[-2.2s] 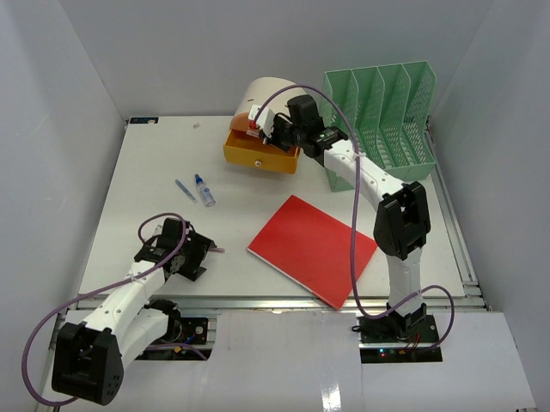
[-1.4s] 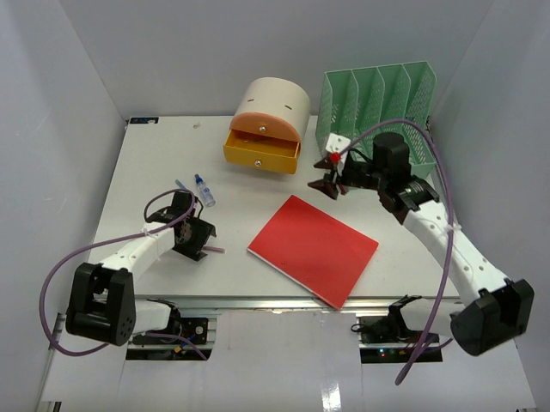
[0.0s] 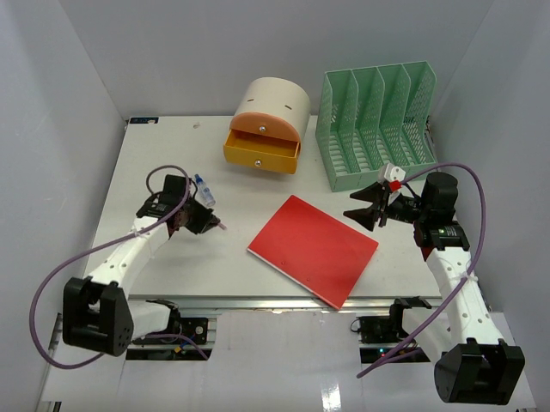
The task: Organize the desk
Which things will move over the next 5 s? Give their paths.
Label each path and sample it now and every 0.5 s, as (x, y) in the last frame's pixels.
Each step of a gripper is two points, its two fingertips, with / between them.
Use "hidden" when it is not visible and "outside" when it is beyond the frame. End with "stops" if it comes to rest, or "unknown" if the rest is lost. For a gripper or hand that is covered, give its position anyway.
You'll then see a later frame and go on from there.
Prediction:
robot's left gripper: (217, 222)/(218, 220) (238, 160)/(239, 161) (243, 141)/(245, 142) (250, 133)/(255, 140) (238, 117)/(256, 133) (155, 169)/(167, 152) (165, 195)/(174, 181) (174, 188)/(185, 177) (179, 190)/(185, 185) (183, 193)/(185, 191) (178, 190)/(180, 189)

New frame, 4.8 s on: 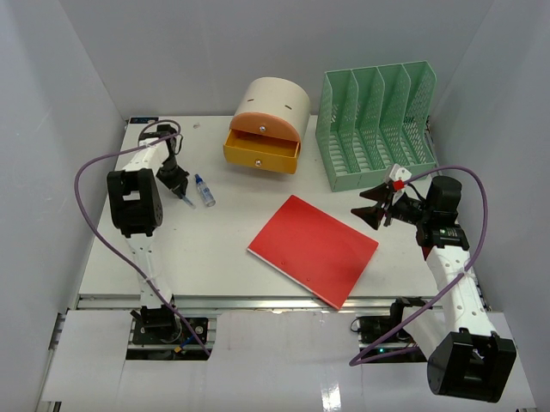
blue pen: (183, 196) (207, 173) (256, 142) hidden (273, 153) hidden hidden hidden hidden hidden hidden
yellow drawer: (262, 151) (262, 151) (262, 151) (262, 151) (262, 151) (262, 151) (263, 149) (264, 142) stops
robot's left gripper: (180, 197)/(182, 195) (205, 153)/(207, 152) (260, 140)/(262, 142) (259, 128)/(263, 135) (247, 121)/(269, 137) (214, 177)/(238, 177) (197, 215)/(215, 206) (201, 223)/(218, 212) (220, 225)/(235, 216) (244, 202)/(260, 194) (260, 173)/(270, 166)
robot's right gripper: (351, 209)/(359, 194) (351, 209)/(359, 194) (351, 209)/(359, 194) (352, 209)/(360, 193) (344, 240)/(345, 217) (285, 213)/(285, 211) (255, 174)/(255, 174) (265, 154)/(266, 153) (267, 154)/(269, 148) (306, 187)/(308, 169) (344, 222)/(349, 205)

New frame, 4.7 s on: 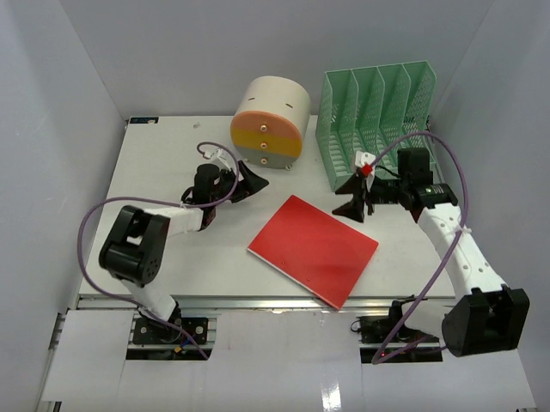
clear spray bottle with blue cap: hidden (205, 191) (205, 191) hidden hidden (205, 191) (205, 191) (205, 191) (205, 191) (203, 185) (230, 166)
grey drawer: (266, 155) (266, 155) (266, 155) (261, 162) (258, 168) stops
robot's left gripper: (252, 189)/(267, 182) (262, 168)/(268, 163) (261, 160)/(264, 156) (257, 164)/(260, 161) (251, 185)/(257, 178) (227, 173)/(243, 164) (187, 193)/(204, 183) (190, 194)/(207, 186) (201, 196)/(212, 191) (198, 200)/(207, 197) (224, 162)/(232, 157)
robot's right gripper: (331, 211)/(334, 193) (346, 219)/(352, 201) (346, 219)/(352, 202) (347, 219)/(352, 202) (347, 219)/(352, 202) (348, 218)/(354, 201) stops

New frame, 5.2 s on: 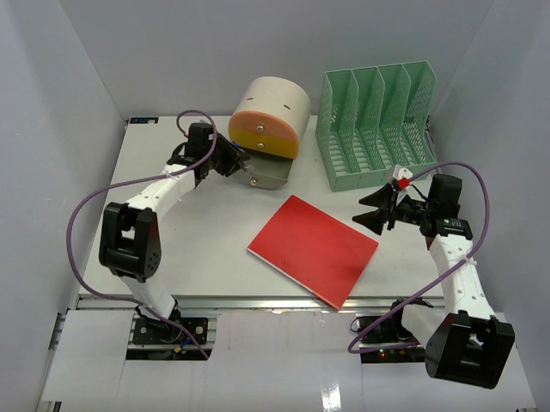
grey drawer: (258, 168) (258, 168) (258, 168) (258, 168) (258, 168) (261, 163) (267, 154) stops
robot's left gripper: (244, 164)/(249, 157) (260, 163)/(266, 150) (258, 159)/(270, 141) (195, 175)/(218, 172) (178, 197)/(205, 197) (175, 197)/(203, 197) (178, 198)/(205, 197) (211, 217)/(229, 213) (256, 266)/(271, 252) (266, 274)/(282, 256) (270, 271)/(283, 252)
robot's right gripper: (352, 217)/(359, 201) (352, 217)/(359, 201) (352, 221)/(356, 206) (291, 223)/(290, 220) (248, 205)/(248, 202) (260, 187)/(262, 178) (269, 180)/(275, 163) (285, 207)/(286, 182) (341, 226)/(348, 205) (346, 224)/(354, 205) (347, 218)/(357, 207)

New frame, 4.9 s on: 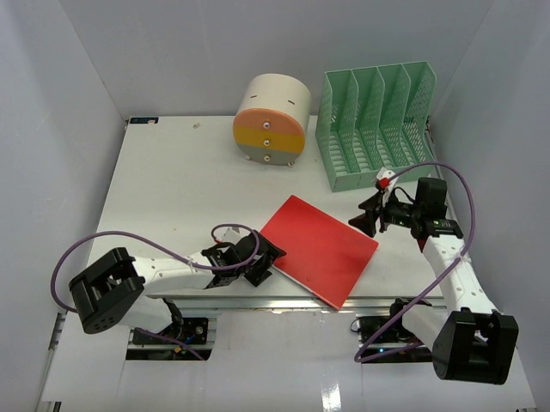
red folder: (314, 250) (314, 250) (314, 250) (315, 249) (315, 248) (314, 247) (314, 247) (314, 246) (313, 244) (310, 238) (305, 216)
robot's left gripper: (270, 272)/(284, 253) (269, 271)/(281, 251) (272, 269)/(282, 250) (278, 266)/(287, 250) (273, 260)/(284, 249) (273, 255)/(280, 249) (275, 253)/(281, 249) (278, 247)/(282, 244) (279, 238)/(282, 235) (275, 234)/(279, 233) (281, 218)/(285, 219)
robot's right gripper: (348, 220)/(358, 206) (339, 226)/(351, 218) (344, 219)/(357, 213) (344, 217)/(351, 213) (340, 217)/(343, 214) (338, 217)/(340, 215) (338, 217)/(340, 215) (336, 218)/(338, 217) (334, 221)/(336, 219) (331, 215)/(343, 201) (345, 195)/(360, 173)

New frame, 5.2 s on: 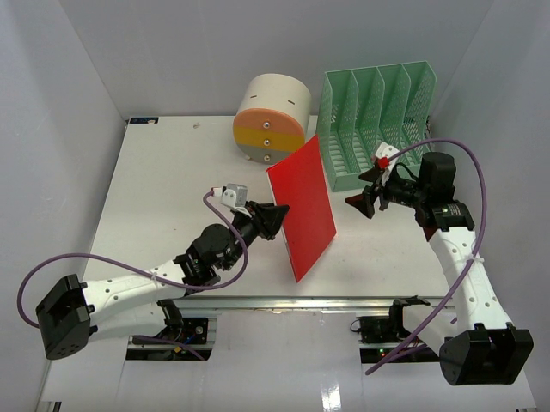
red folder: (303, 207) (307, 194) (313, 182) (310, 196) (309, 208) (321, 189) (337, 147) (350, 114) (358, 97) (357, 91) (353, 93)
robot's left gripper: (284, 204)/(288, 205) (288, 202)/(293, 205) (290, 186)/(295, 189) (290, 200)/(294, 203) (283, 216)/(287, 220) (294, 196)/(299, 200) (320, 155)/(325, 158) (338, 123)/(345, 125) (345, 115)/(352, 117) (349, 104)/(355, 105) (346, 106)/(352, 107)
robot's right gripper: (345, 199)/(358, 177) (345, 211)/(349, 178) (349, 206)/(359, 175) (346, 188)/(360, 168) (348, 185)/(364, 171) (359, 174)/(381, 163) (383, 164)/(410, 160) (385, 181)/(411, 180) (389, 183)/(415, 182) stops

